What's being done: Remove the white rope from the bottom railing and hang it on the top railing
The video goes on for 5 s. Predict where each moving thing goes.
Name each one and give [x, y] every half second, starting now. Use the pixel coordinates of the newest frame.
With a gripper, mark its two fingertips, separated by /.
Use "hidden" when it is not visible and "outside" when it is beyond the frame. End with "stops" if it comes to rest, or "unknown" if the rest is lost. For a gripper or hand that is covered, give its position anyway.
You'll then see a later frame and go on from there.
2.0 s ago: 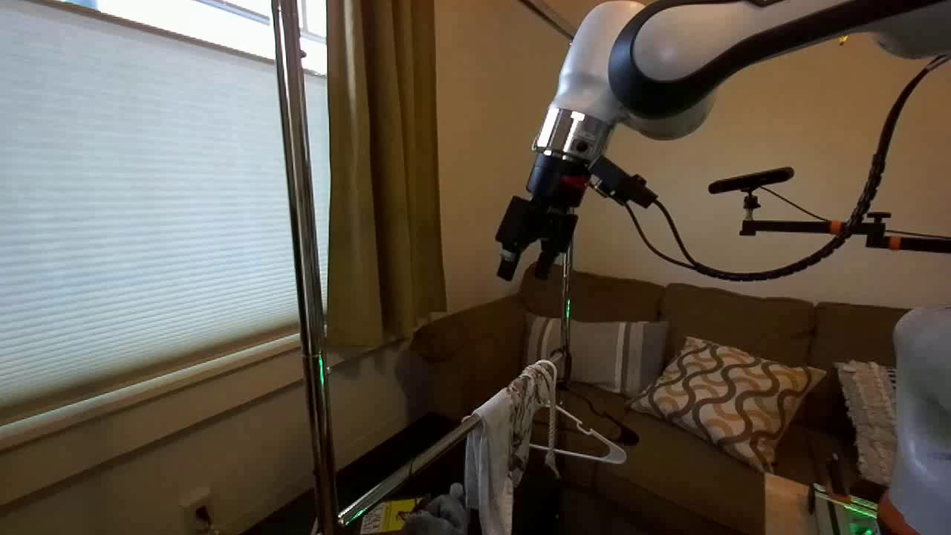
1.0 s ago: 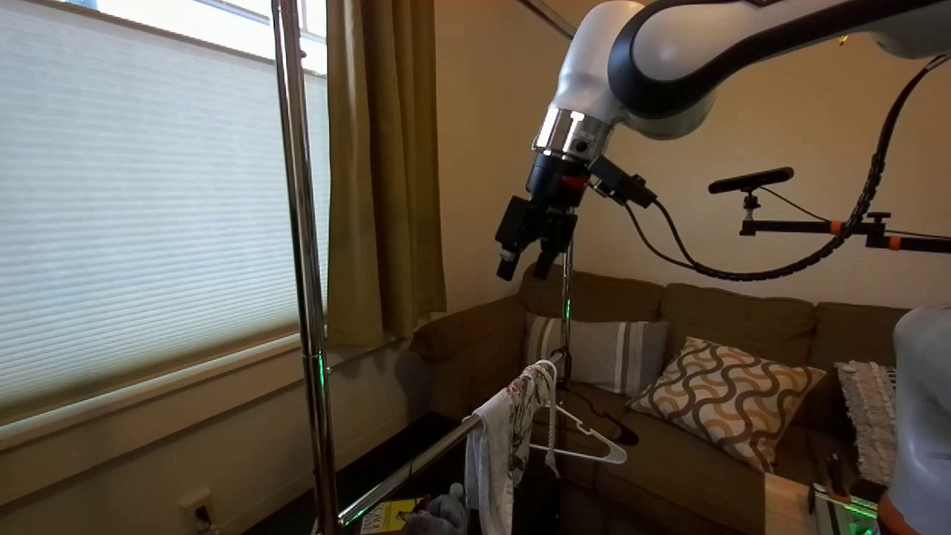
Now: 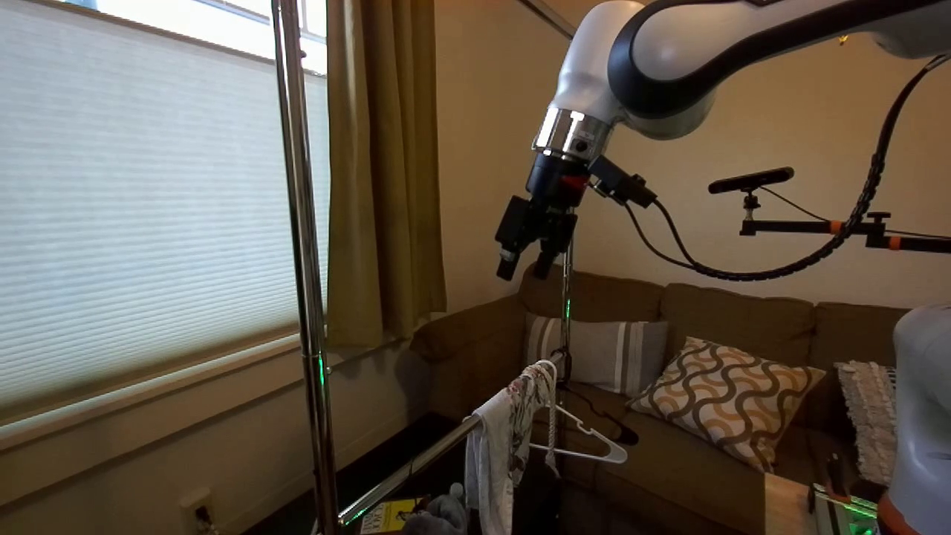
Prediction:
gripper: [538, 278]/[506, 280] [538, 278]/[506, 280] [538, 278]/[506, 280] [537, 276]/[505, 277] [565, 256]/[537, 263] [632, 328]/[606, 344] [647, 351]/[620, 367] [597, 367]/[569, 379] [581, 358]/[556, 369] [576, 351]/[552, 363] [567, 351]/[543, 361]

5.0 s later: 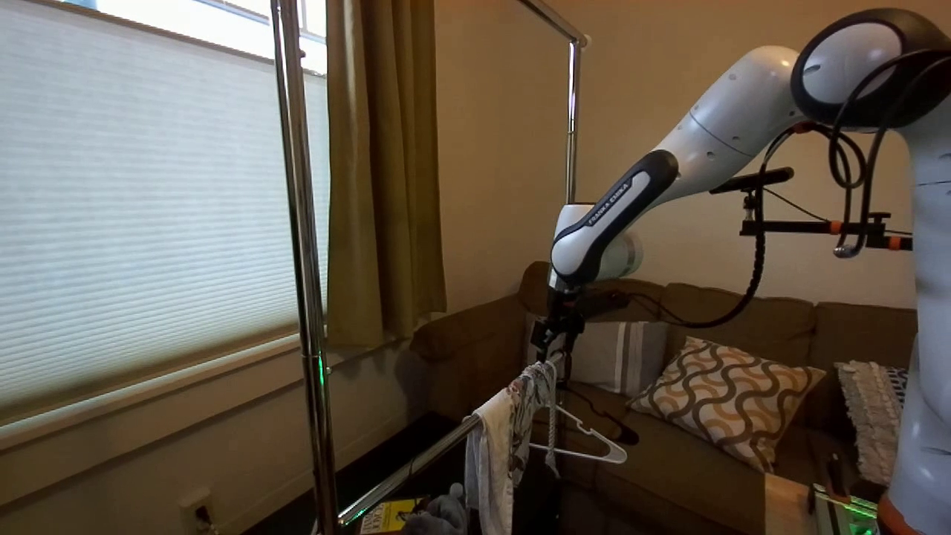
white rope: [547, 415] [547, 415] [547, 415] [547, 415] [547, 415] [547, 415] [548, 411] [544, 403] [539, 395] [535, 387] [531, 374]
gripper: [567, 351]/[543, 361] [554, 361]/[537, 368] [548, 366]/[532, 373] [563, 365]/[551, 378] [557, 353]/[545, 367] [537, 365]/[530, 374] [532, 366]/[531, 367] [537, 368]/[532, 373] [534, 369]/[533, 370] [522, 344]/[521, 346] [530, 321]/[529, 322]

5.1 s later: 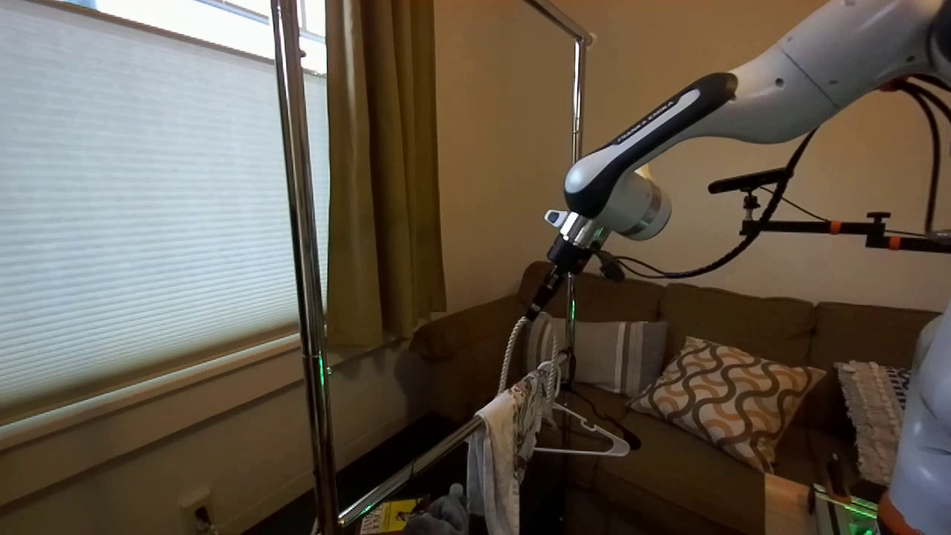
white rope: [530, 370] [514, 384] [519, 391] [520, 394] [459, 392] [351, 384] [141, 216] [131, 111] [146, 28] [230, 38] [300, 48]
gripper: [531, 319]/[530, 320] [523, 325]/[525, 327] [523, 327]/[526, 328] [523, 327]/[526, 329] [491, 349]/[496, 351] [376, 276]/[381, 280] [188, 84]/[186, 87] outside outside outside outside

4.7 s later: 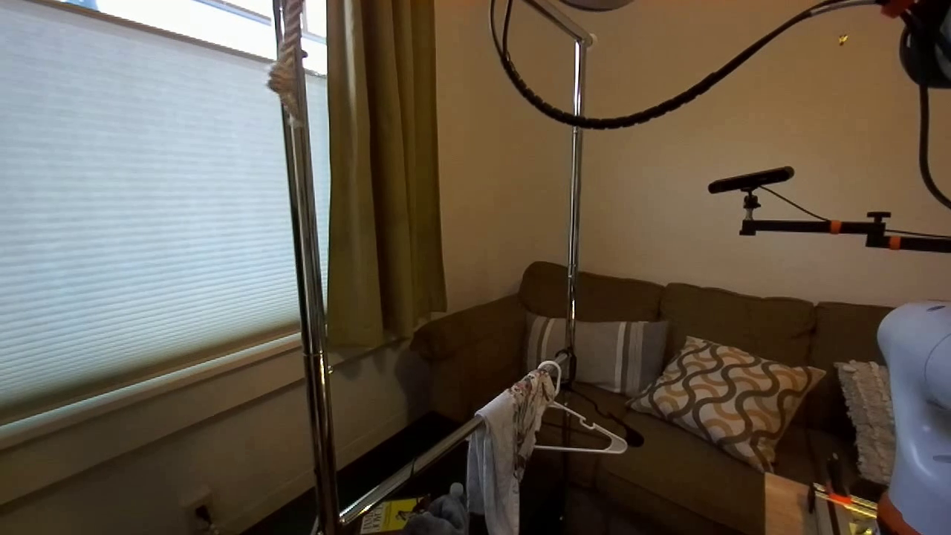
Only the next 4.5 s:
white rope: [287, 56] [311, 41] [336, 26] [367, 16] [400, 7] [416, 19] [415, 39] [407, 49] [408, 50] [416, 51]

